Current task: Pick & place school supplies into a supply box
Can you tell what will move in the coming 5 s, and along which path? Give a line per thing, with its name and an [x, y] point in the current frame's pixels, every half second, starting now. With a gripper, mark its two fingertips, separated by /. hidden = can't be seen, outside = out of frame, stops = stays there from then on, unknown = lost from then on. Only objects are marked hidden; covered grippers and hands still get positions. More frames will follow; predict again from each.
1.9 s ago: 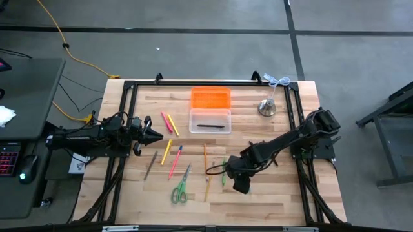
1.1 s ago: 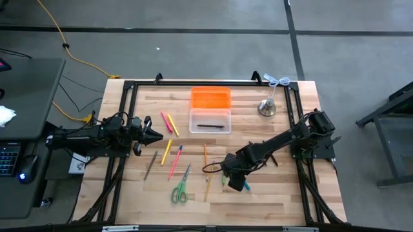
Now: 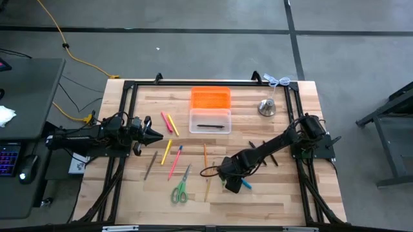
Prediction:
blue marker: [241, 179] [242, 179] [242, 177] [240, 173] [236, 162] [227, 147] [222, 138] [224, 143] [222, 140] [220, 137] [216, 127]
robot's right gripper: [235, 180]/[238, 173] [237, 177]/[239, 174] [237, 175]/[238, 174] [236, 171]/[236, 171] [232, 161]/[232, 161] [223, 139]/[224, 139] [218, 134]/[218, 134] [226, 140]/[225, 140] [237, 143]/[236, 143] [223, 137]/[223, 136] [214, 129]/[213, 128]

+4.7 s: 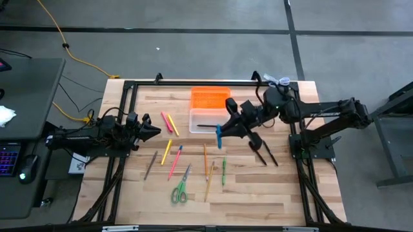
blue marker: [219, 136] [214, 121] [219, 110] [222, 103] [216, 109] [204, 126] [193, 137] [188, 133] stops
robot's left gripper: [161, 130]/[160, 132] [161, 130]/[160, 132] [161, 129]/[160, 131] [161, 128]/[160, 130] [161, 128]/[160, 130] [158, 126]/[157, 128] [162, 128]/[161, 130] [170, 130]/[169, 132] [185, 137]/[184, 140] [189, 138]/[188, 141] [189, 140]/[188, 143]
robot's right gripper: [219, 135]/[219, 134] [213, 121]/[213, 120] [218, 108]/[218, 107] [222, 102]/[222, 101] [217, 106]/[217, 106] [202, 126]/[202, 125] [189, 136]/[189, 135] [186, 130]/[186, 130] stops

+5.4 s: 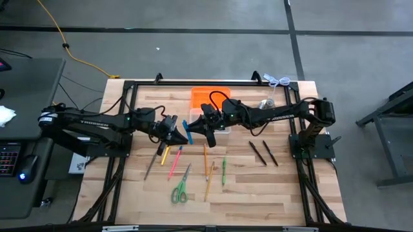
blue marker: [188, 132] [187, 130] [187, 127] [187, 126] [187, 126] [187, 126] [188, 125] [188, 125] [188, 124] [189, 120] [193, 115]
robot's left gripper: [188, 141]/[187, 144] [190, 131]/[189, 140] [191, 128]/[190, 136] [191, 127]/[191, 133] [191, 129]/[191, 131] [191, 128]/[191, 130] [191, 128]/[191, 130] [191, 127]/[191, 129] [191, 126]/[191, 128] [192, 121]/[192, 123] [196, 116]/[197, 118]
robot's right gripper: [186, 130]/[186, 129] [186, 127]/[185, 126] [185, 124]/[185, 123] [185, 124]/[185, 123] [185, 124]/[185, 123] [185, 125]/[185, 122] [185, 127]/[185, 123] [189, 126]/[189, 121] [209, 119]/[209, 114] [236, 123]/[238, 118] [243, 124]/[245, 119]

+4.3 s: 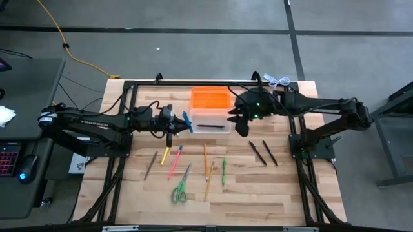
blue marker: [187, 122] [192, 117] [196, 112] [200, 108] [202, 110] [204, 113] [206, 115] [206, 117] [206, 118] stops
robot's left gripper: [191, 124]/[191, 126] [193, 116]/[193, 118] [198, 113]/[198, 115] [200, 108]/[200, 110] [204, 113]/[204, 115] [206, 115]/[206, 117] [201, 117]/[201, 119] [201, 120]/[201, 122] [204, 121]/[204, 123] stops
robot's right gripper: [227, 120]/[228, 115] [242, 123]/[244, 118] [249, 122]/[251, 117] [255, 126]/[257, 121] [253, 126]/[255, 121] [254, 121]/[257, 117] stops

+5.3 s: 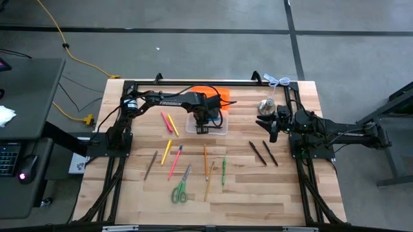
robot's left gripper: [205, 120]/[205, 123] [205, 119]/[205, 124] [208, 111]/[209, 116] [198, 119]/[199, 123] [188, 112]/[191, 117] [170, 115]/[174, 120] [160, 126]/[164, 130] [158, 128]/[163, 130] [158, 122]/[162, 122] [162, 120]/[166, 120] [163, 121]/[167, 121]
robot's right gripper: [255, 121]/[256, 118] [255, 121]/[256, 118] [254, 125]/[255, 121] [254, 128]/[255, 124] [254, 129]/[255, 125] [254, 130]/[254, 126] [254, 129]/[254, 125] [252, 130]/[253, 126] [252, 130]/[253, 126] [252, 128]/[253, 124] [252, 125]/[254, 121]

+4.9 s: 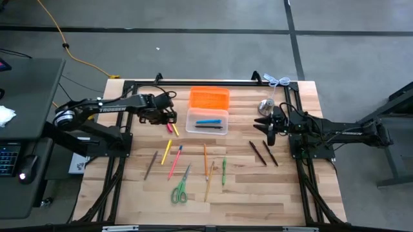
pink marker: [166, 122] [166, 122] [166, 122] [165, 122] [163, 122] [159, 122] [161, 119] [170, 108] [177, 98] stops
robot's left gripper: [163, 122]/[167, 122] [164, 119]/[169, 119] [163, 121]/[167, 121] [161, 122]/[166, 122] [162, 122]/[163, 122] [158, 121]/[159, 121] [161, 116]/[162, 116] [171, 106]/[171, 106] [178, 95]/[177, 95] [173, 95]/[172, 95] [175, 95]/[174, 95]

